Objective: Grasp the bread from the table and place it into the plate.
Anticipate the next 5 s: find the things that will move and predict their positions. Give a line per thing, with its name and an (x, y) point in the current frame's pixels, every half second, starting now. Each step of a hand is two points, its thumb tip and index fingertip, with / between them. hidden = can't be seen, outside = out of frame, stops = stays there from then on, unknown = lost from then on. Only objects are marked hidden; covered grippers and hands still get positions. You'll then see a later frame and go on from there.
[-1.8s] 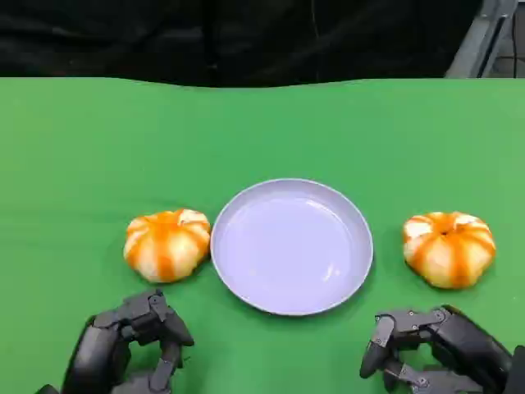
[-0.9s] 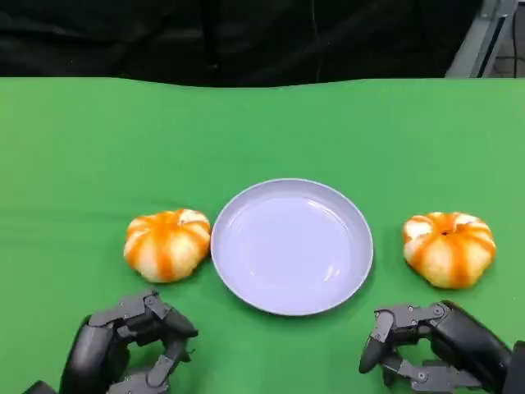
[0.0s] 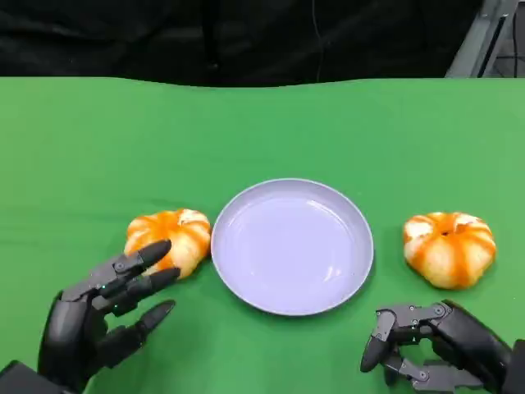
left robot hand: (173, 303)/(169, 243) (167, 288)/(153, 206) (177, 287)/(169, 203) (187, 286)/(186, 202) (196, 290)/(199, 208) (196, 294)/(200, 214) (196, 292)/(199, 215) (193, 289)/(196, 216) (189, 286)/(192, 218) (185, 282)/(188, 217) (181, 279)/(186, 215)

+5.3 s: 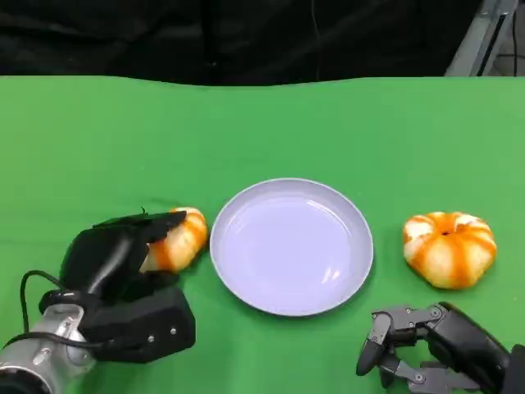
orange striped bread roll: (166, 241) (166, 240) (166, 240) (164, 239) (162, 236) (163, 220) (182, 203) (216, 198) (250, 206) (272, 210) (283, 221)
left robot hand: (178, 277)/(185, 214) (174, 273)/(188, 218) (174, 273)/(189, 222) (173, 274)/(185, 227) (171, 273)/(183, 224) (170, 260)/(182, 212) (186, 246)/(201, 197) (217, 243)/(235, 195) (247, 250)/(267, 201) (270, 249)/(290, 202) (283, 253)/(306, 217)
right robot hand: (373, 355)/(360, 373) (373, 356)/(361, 373) (373, 356)/(361, 373) (372, 355)/(359, 372) (373, 355)/(360, 373) (374, 358)/(361, 375) (374, 357)/(361, 373) (370, 354)/(357, 370) (366, 354)/(352, 371) (364, 357)/(349, 374) (363, 358)/(349, 376)

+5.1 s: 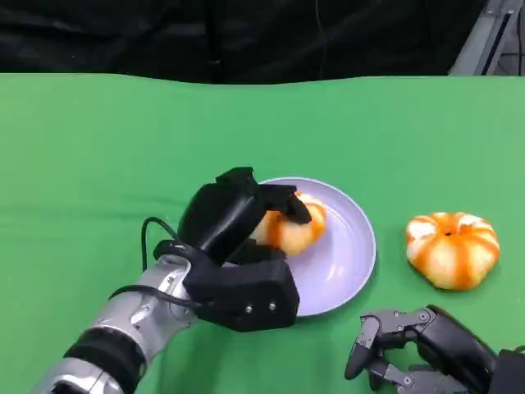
orange striped bread roll: (285, 224) (290, 235) (297, 238) stops
left robot hand: (285, 254)/(308, 221) (288, 261)/(313, 230) (297, 257)/(319, 213) (306, 249)/(321, 186) (295, 237)/(305, 165) (267, 229)/(271, 154) (238, 221)/(237, 143) (205, 225)/(201, 150) (169, 237)/(162, 168) (150, 270)/(143, 205) (146, 307)/(140, 246)

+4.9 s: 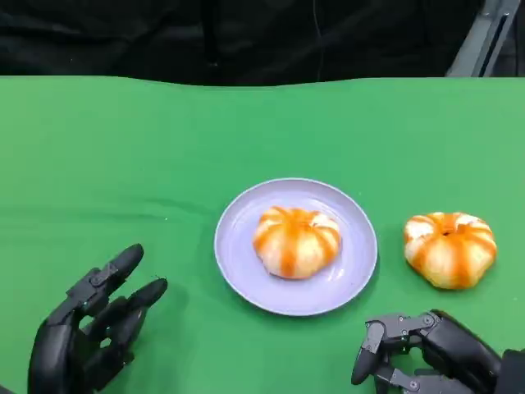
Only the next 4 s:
left robot hand: (145, 307)/(139, 246) (148, 307)/(144, 246) (168, 315)/(167, 257) (187, 322)/(189, 267) (195, 325)/(199, 271) (199, 328)/(209, 285) (205, 332)/(226, 309) (182, 336)/(210, 337) (180, 334)/(205, 340)

